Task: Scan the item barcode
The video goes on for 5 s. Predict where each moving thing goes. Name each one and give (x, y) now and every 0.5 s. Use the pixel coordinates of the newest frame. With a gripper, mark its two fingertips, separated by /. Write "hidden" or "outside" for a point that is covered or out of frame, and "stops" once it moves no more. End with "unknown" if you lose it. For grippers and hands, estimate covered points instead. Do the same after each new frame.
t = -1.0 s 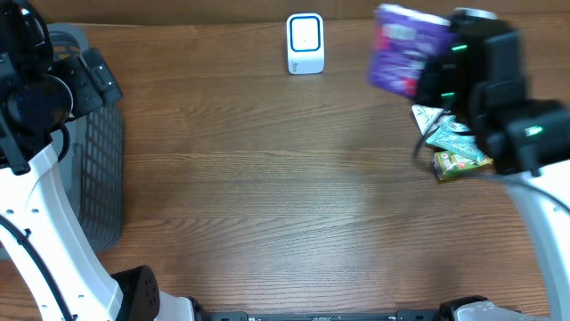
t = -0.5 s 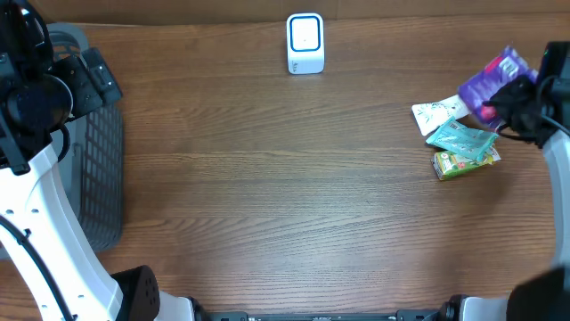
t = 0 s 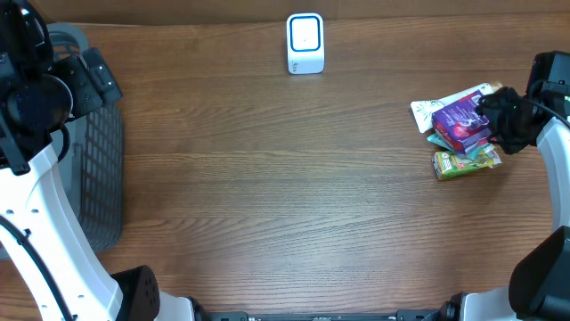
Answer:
robot's left gripper: (45, 108)/(106, 80) (45, 108)/(106, 79) (45, 108)/(106, 80) (45, 108)/(106, 79) (45, 108)/(106, 79) (45, 108)/(106, 80) (45, 108)/(106, 79) (45, 108)/(106, 80) (45, 108)/(106, 79) (47, 112)/(107, 83) (74, 228)/(136, 200)
robot's right gripper: (479, 110)/(497, 135) (464, 103)/(497, 130) (432, 136)/(481, 153) (438, 155)/(489, 172) (458, 116)/(512, 130) (451, 155)/(505, 157) (419, 179)/(465, 175) (417, 183)/(461, 179) stops

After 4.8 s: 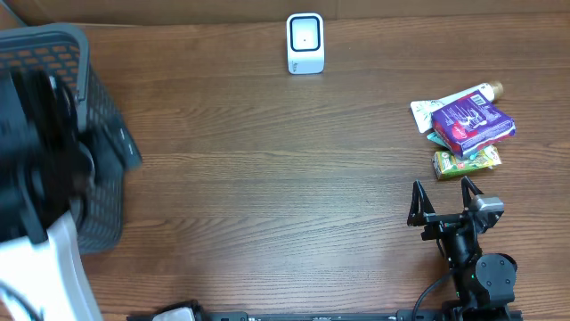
robot's left gripper: (67, 178)/(127, 150) (88, 261)/(150, 235) (126, 181)/(188, 183) (163, 175)/(216, 184) (180, 183)/(227, 194) stops

